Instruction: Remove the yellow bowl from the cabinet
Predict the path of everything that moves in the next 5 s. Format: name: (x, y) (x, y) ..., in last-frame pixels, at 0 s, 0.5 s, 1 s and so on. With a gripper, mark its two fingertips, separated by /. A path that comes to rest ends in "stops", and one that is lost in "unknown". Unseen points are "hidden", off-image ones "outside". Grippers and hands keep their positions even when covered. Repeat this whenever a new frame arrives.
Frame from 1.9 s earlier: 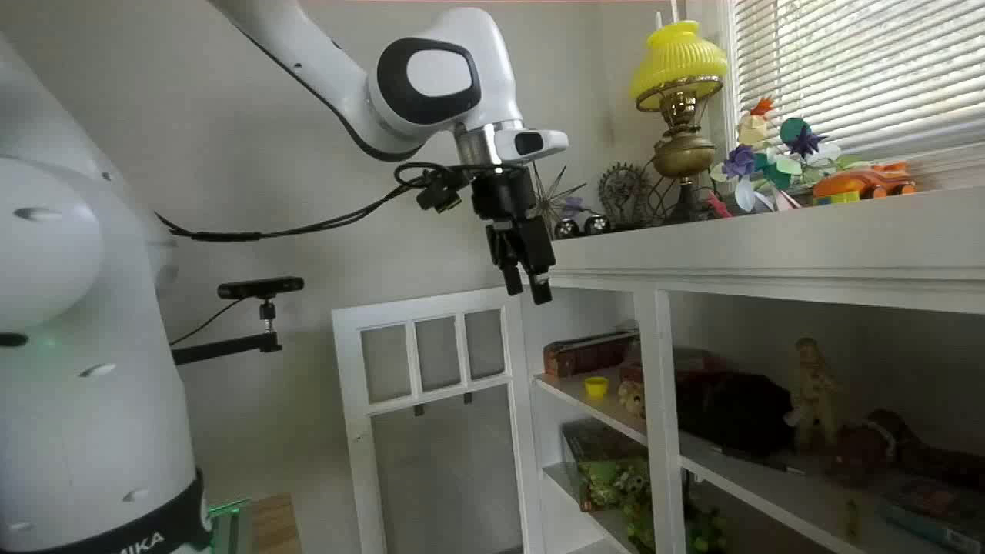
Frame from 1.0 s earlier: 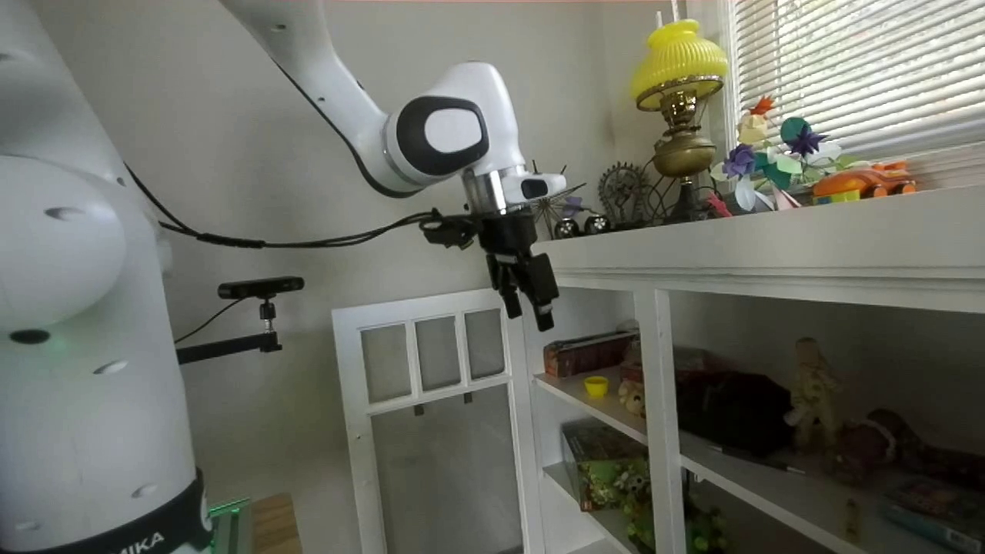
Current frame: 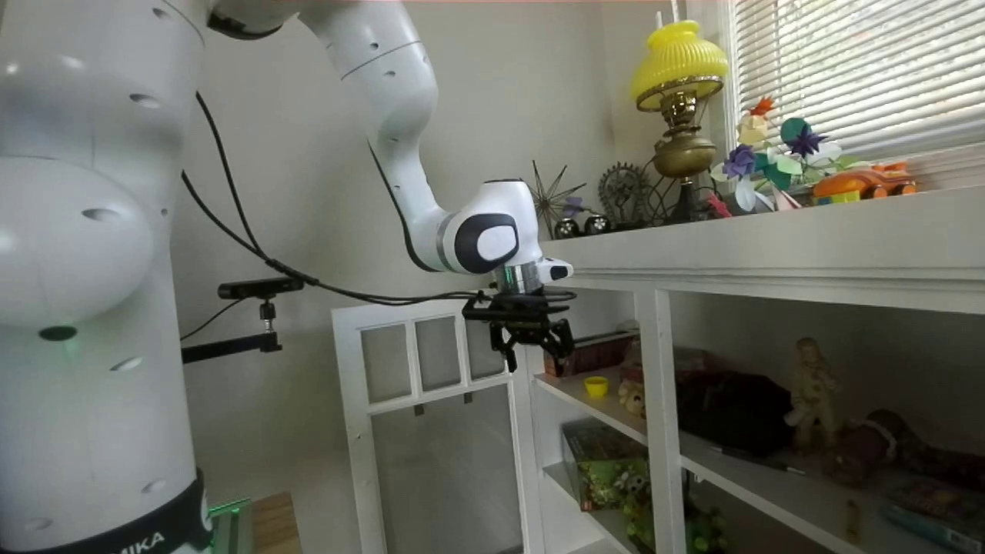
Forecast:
gripper: (558, 374)/(515, 370) (554, 383)/(511, 379) (570, 378)/(526, 385) (575, 368)/(535, 380) (579, 365)/(542, 379) (589, 365)/(553, 380) (589, 367)/(553, 382) (599, 384)/(564, 400) (594, 374)/(560, 390) stops

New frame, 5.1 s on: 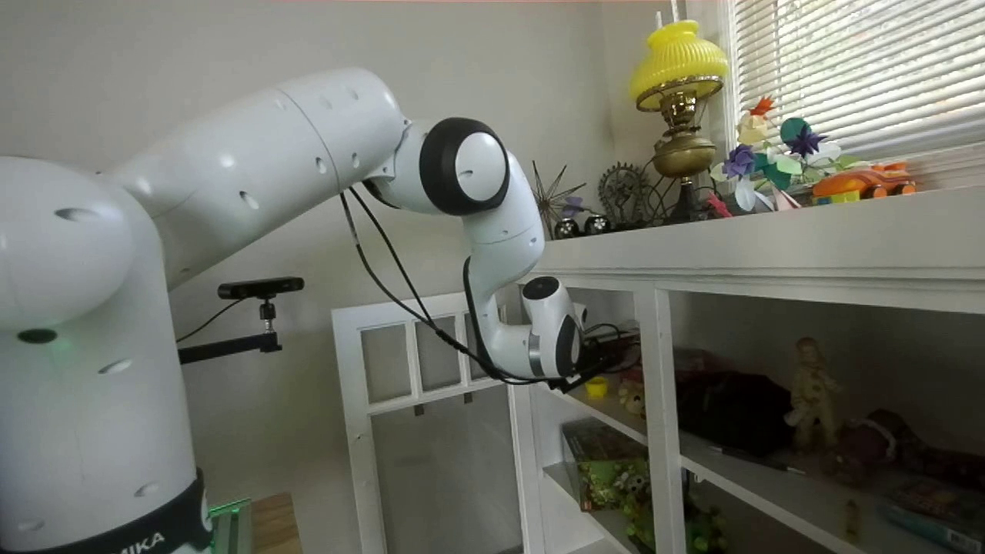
small yellow bowl: (596, 386) (596, 386) (596, 386) (596, 386) (596, 386) (596, 386) (596, 386) (596, 388) (593, 387) (587, 379) (568, 371)
gripper: (594, 371)/(564, 388) (592, 376)/(577, 386) (581, 379)/(581, 379) (579, 382)/(578, 382) (588, 371)/(571, 382) (592, 366)/(563, 384) (595, 371)/(569, 387) (588, 380)/(577, 387) (585, 385)/(583, 386) (581, 377)/(579, 378) (562, 372)/(560, 373)

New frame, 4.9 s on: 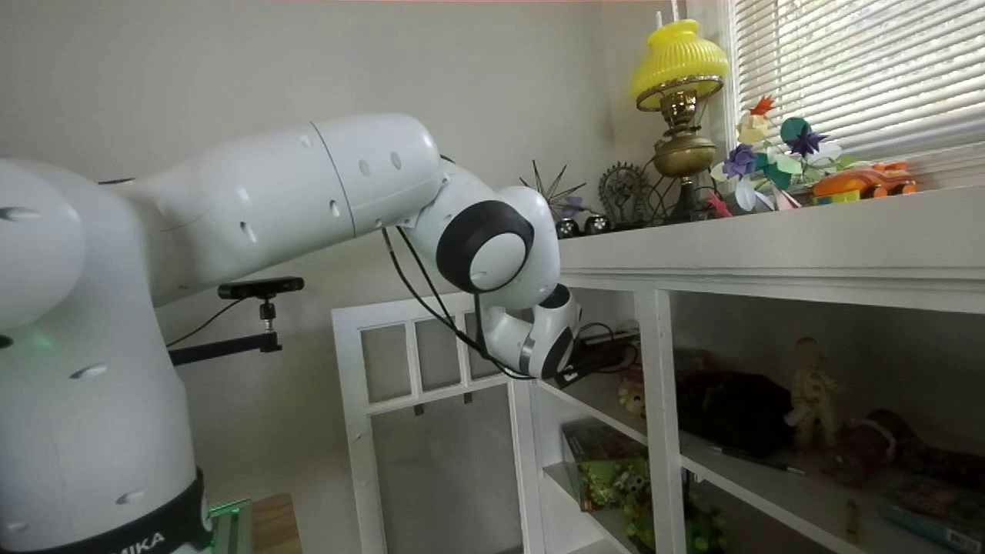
small yellow bowl: (571, 371) (552, 374) (536, 371) (515, 371) (492, 371) (467, 372) (451, 368) (459, 354) (475, 328) (480, 289) (486, 250)
gripper: (566, 371)/(564, 372) (541, 373)/(539, 374) (526, 370)/(524, 371) (505, 372)/(503, 373) (483, 368)/(481, 369) (455, 372)/(452, 373) (438, 366)/(435, 367) (442, 359)/(440, 360) (462, 335)/(459, 336) (456, 298)/(454, 299) (471, 253)/(468, 255)

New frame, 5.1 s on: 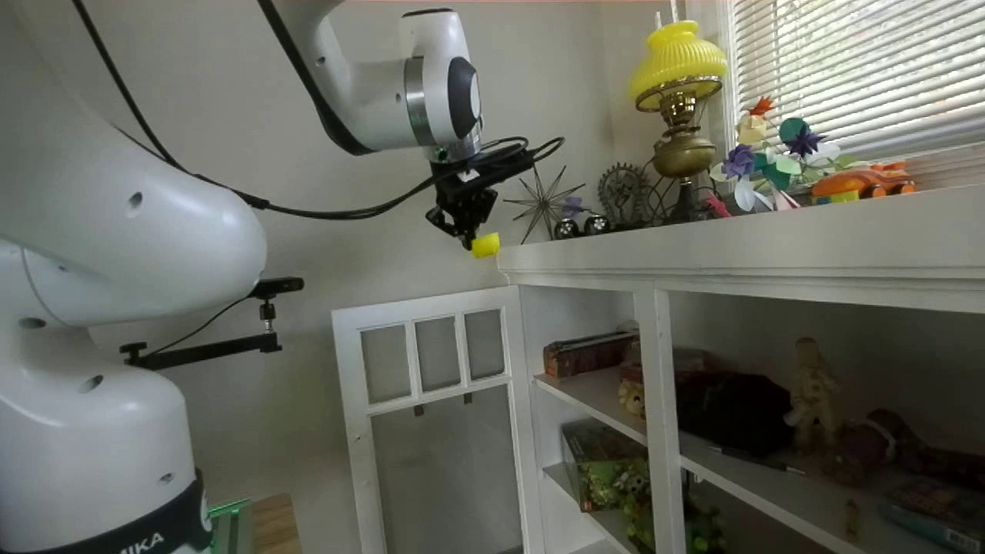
small yellow bowl: (486, 245) (516, 204) (552, 192) (571, 201) (590, 209) (608, 217) stops
gripper: (473, 247)/(470, 248) (502, 205)/(499, 206) (539, 194)/(536, 195) (567, 199)/(564, 200) (585, 210)/(582, 211) (595, 217)/(592, 218) (604, 221)/(592, 225) (608, 208)/(574, 220) (608, 182)/(568, 200) (580, 158)/(542, 176) (537, 133)/(498, 147)

